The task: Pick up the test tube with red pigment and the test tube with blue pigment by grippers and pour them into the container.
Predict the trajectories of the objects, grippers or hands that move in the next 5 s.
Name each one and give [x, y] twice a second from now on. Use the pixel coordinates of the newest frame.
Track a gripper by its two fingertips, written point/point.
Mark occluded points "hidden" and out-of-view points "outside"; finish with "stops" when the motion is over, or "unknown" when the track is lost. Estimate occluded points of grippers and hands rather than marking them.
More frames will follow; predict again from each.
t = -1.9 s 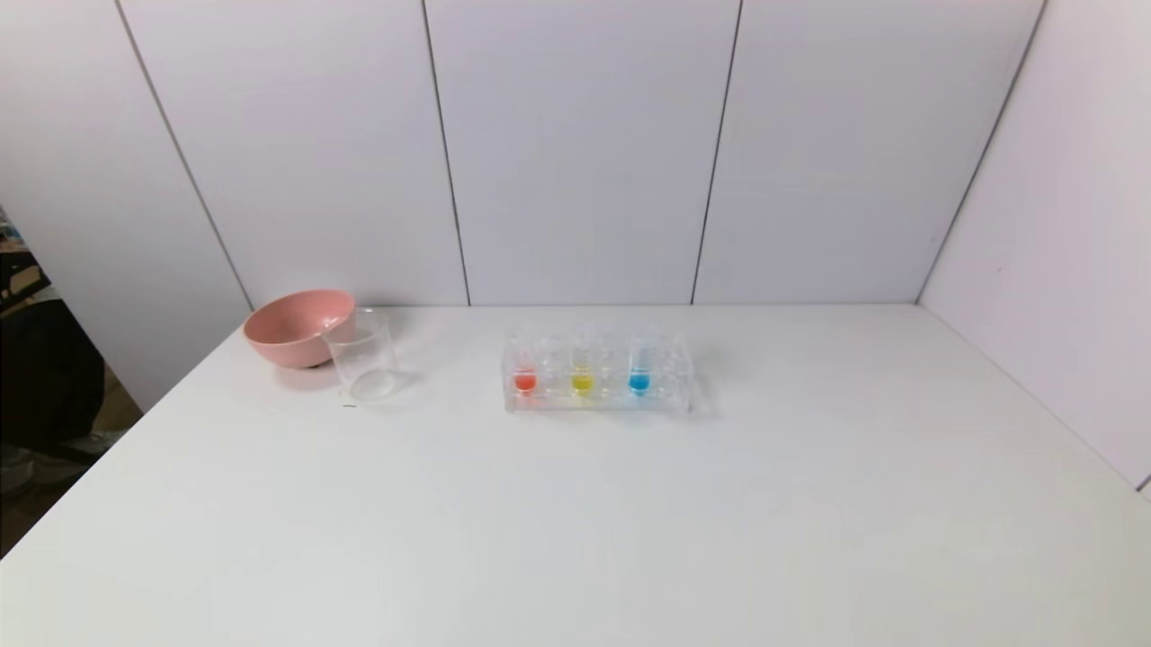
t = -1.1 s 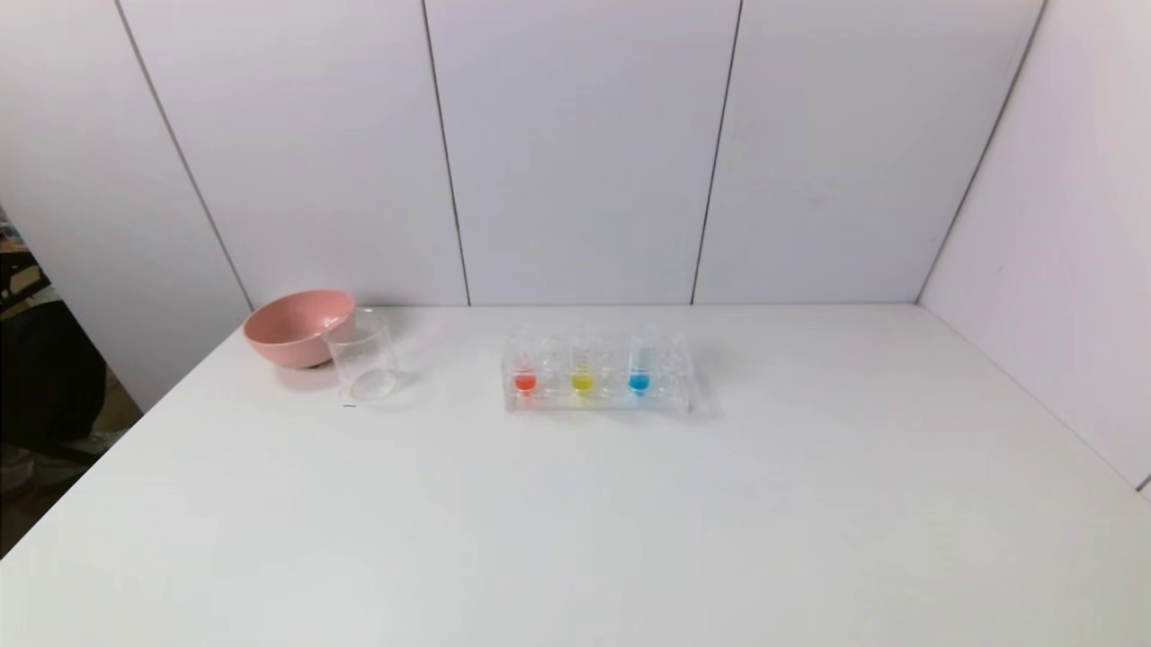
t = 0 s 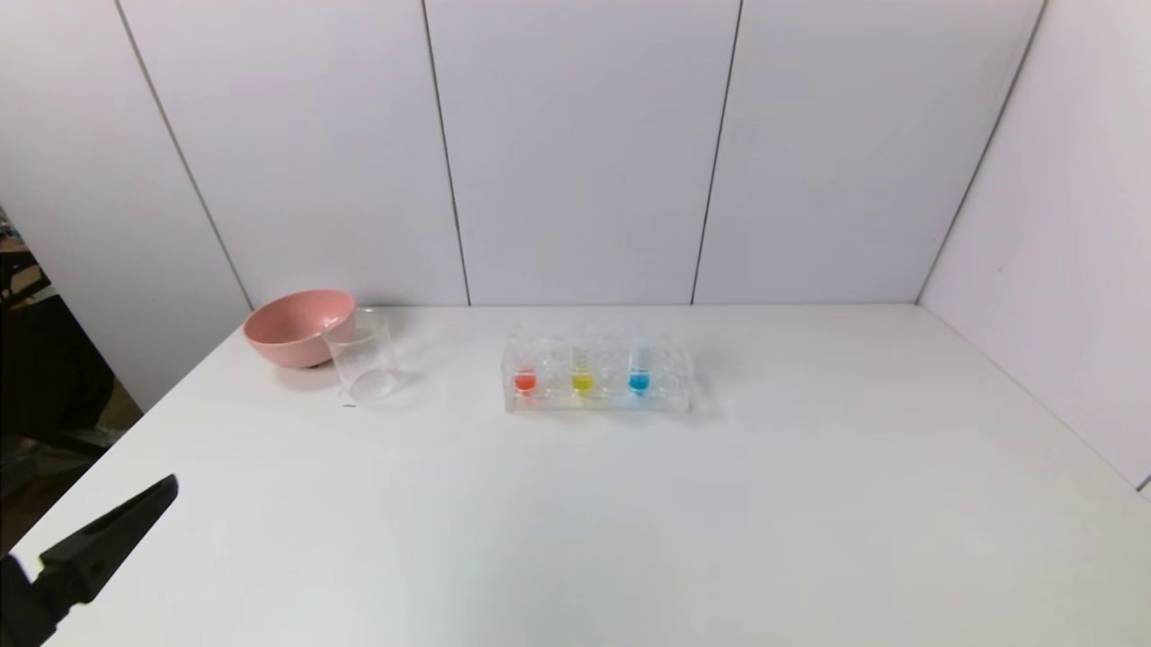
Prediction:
robot's left gripper: [50, 460]/[176, 473] [278, 371]/[349, 398] [399, 361]/[469, 378] [442, 355]/[515, 365] [465, 353]/[538, 358] [477, 338]/[549, 339] [481, 342]/[552, 342] [498, 344]/[539, 345] [504, 344]/[530, 344] [503, 343]/[529, 344] [495, 316]/[517, 317]

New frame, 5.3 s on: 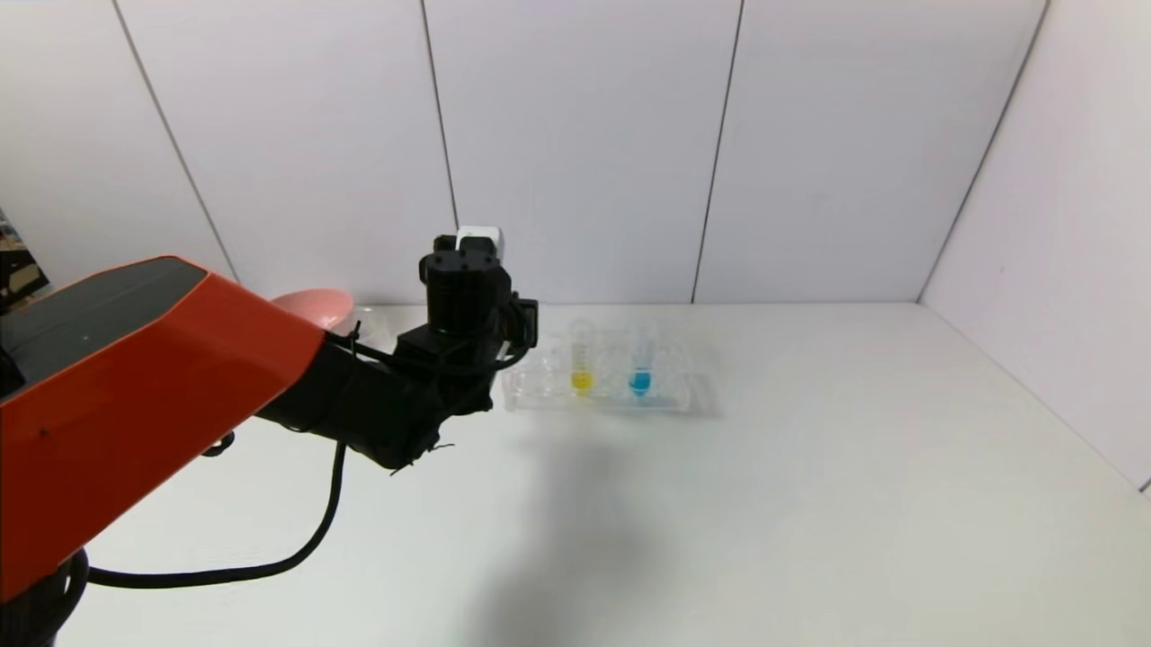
test tube with red pigment: hidden hidden [419, 298] [315, 315] [262, 307] [242, 285] [241, 277] [269, 295] [296, 298] [299, 291] [298, 289]
robot's left gripper: [490, 293]/[511, 294] [480, 275]/[501, 276] [425, 278]/[447, 280] [320, 296]/[340, 299] [267, 294]/[281, 303] [265, 273]/[276, 286] [261, 270]/[270, 284] [289, 292]/[296, 307] [319, 293]/[324, 310] [315, 284]/[319, 302] [310, 283]/[313, 302]

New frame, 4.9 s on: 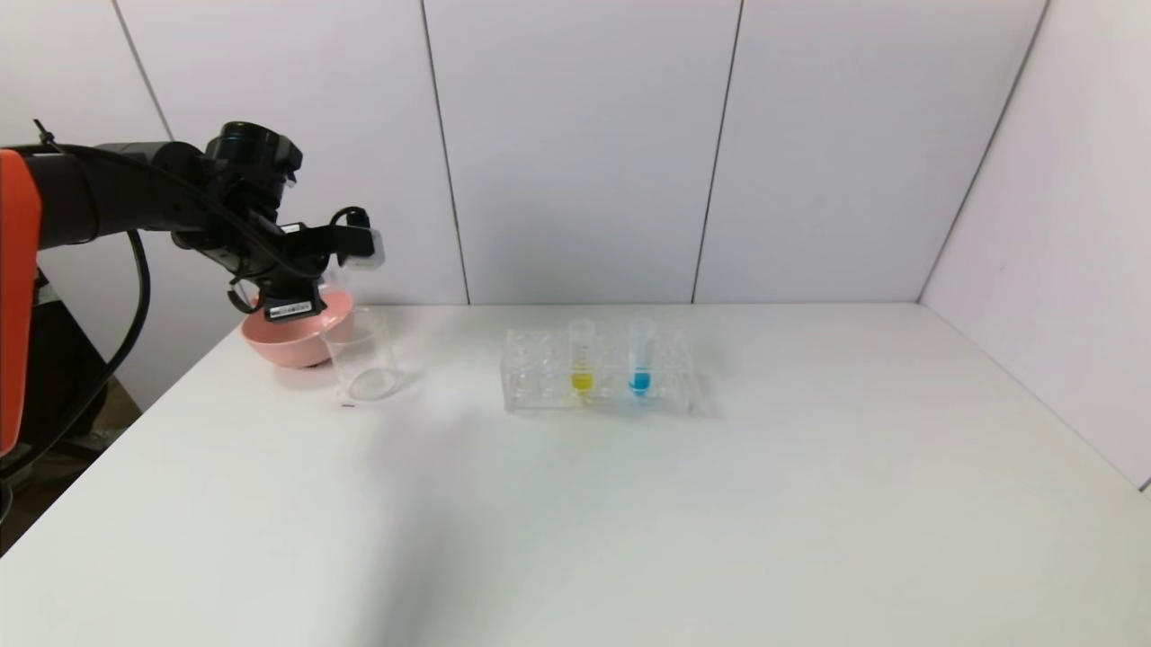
test tube with red pigment: [300, 289] [291, 288] [283, 290] [283, 295] [286, 295] [290, 296] [303, 294] [317, 267] [290, 235] [278, 253] [265, 270]
robot's left gripper: [315, 283]/[318, 302] [302, 282]/[305, 301] [291, 289]/[292, 308] [278, 294]/[277, 314] [276, 292]/[275, 312] [286, 290]/[285, 310] [313, 299]/[319, 316] [340, 244]/[354, 250] [281, 223]/[301, 225] [205, 206]/[229, 202] [216, 238]/[237, 233]

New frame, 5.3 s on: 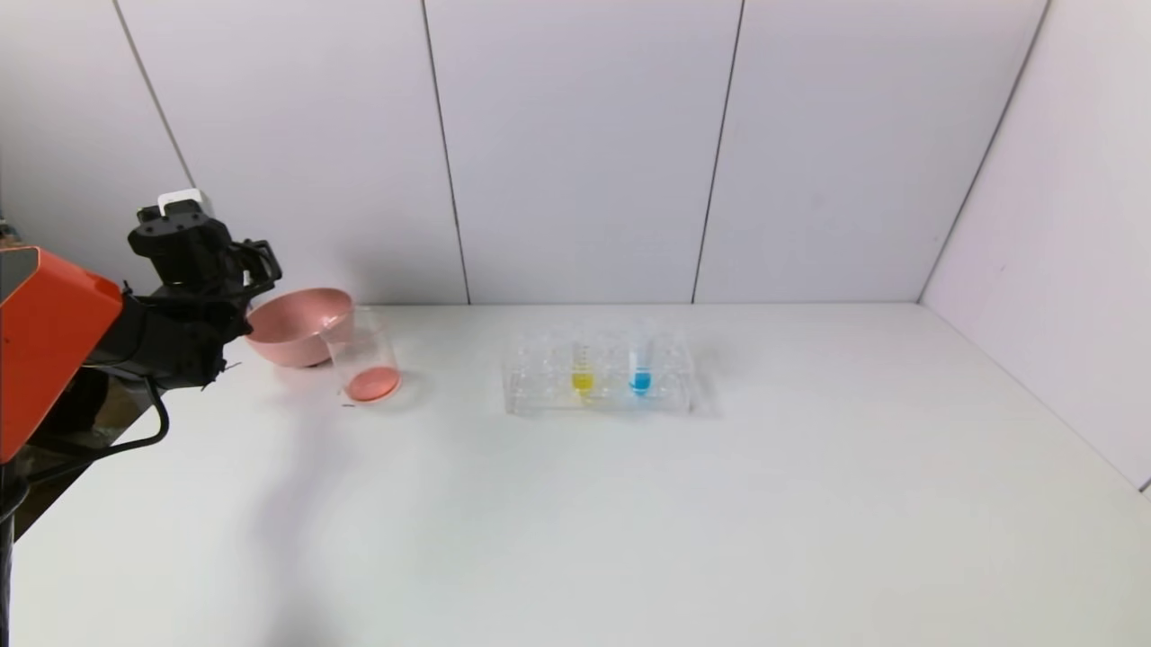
test tube with red pigment: [257, 282] [278, 302] [291, 330] [293, 332] hidden hidden hidden [293, 332] stops
robot's left gripper: [224, 250]/[245, 245] [220, 249]/[250, 242] [200, 253]/[273, 236] [220, 236]/[300, 221] [308, 280]/[388, 274] [429, 314]/[519, 315] [520, 334]/[614, 332] [581, 364]/[672, 360] [599, 380]/[685, 374] [588, 357]/[665, 350] [590, 351]/[664, 344]

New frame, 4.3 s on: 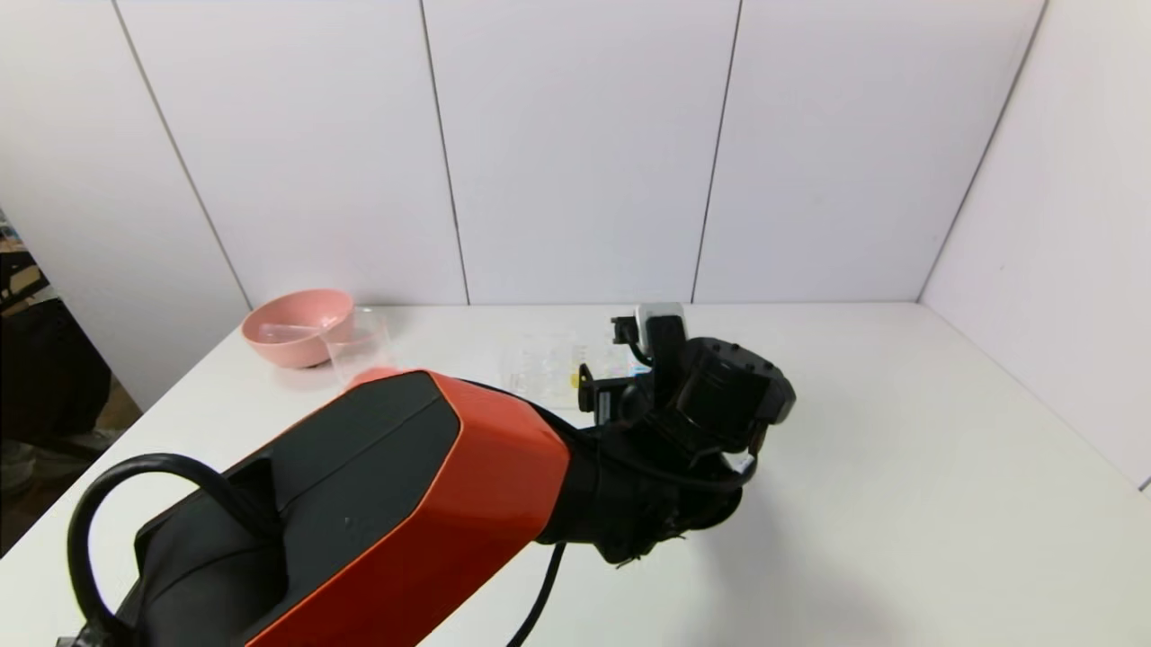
robot's left gripper: [591, 368]/[672, 361] [588, 349]/[662, 342] [591, 352]/[664, 346] [597, 349]/[670, 343] [601, 347]/[673, 341] [605, 348]/[677, 342] [609, 346]/[681, 342] [609, 342]/[679, 340] [609, 342]/[676, 340] [632, 342]/[651, 341] [633, 340]/[652, 340]

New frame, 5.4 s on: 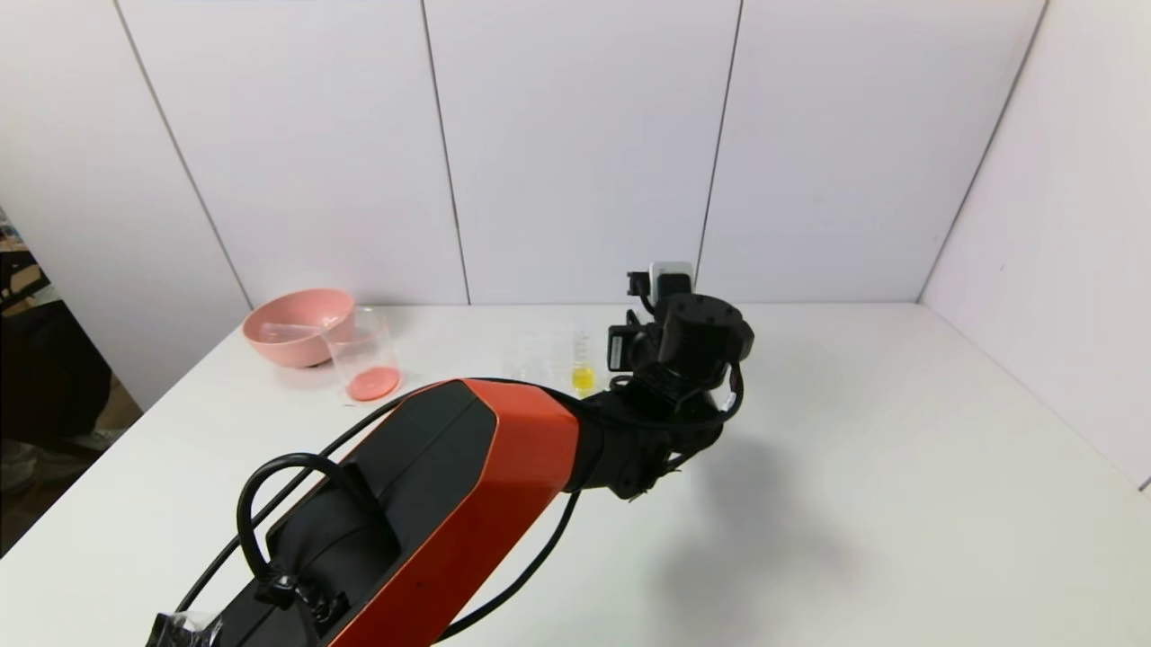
test tube with blue pigment: hidden hidden hidden hidden hidden [398, 306] [272, 309] [271, 298] [270, 287] [274, 288] [282, 297]
robot's left gripper: [641, 315]/[661, 315] [643, 283]/[664, 282] [640, 266]/[662, 265] [624, 290]/[648, 292] [552, 296]/[576, 299] [404, 287]/[426, 289] [283, 290]/[300, 292] [258, 279]/[272, 282] [269, 258]/[282, 261] [291, 287]/[302, 293] [326, 290]/[334, 301]

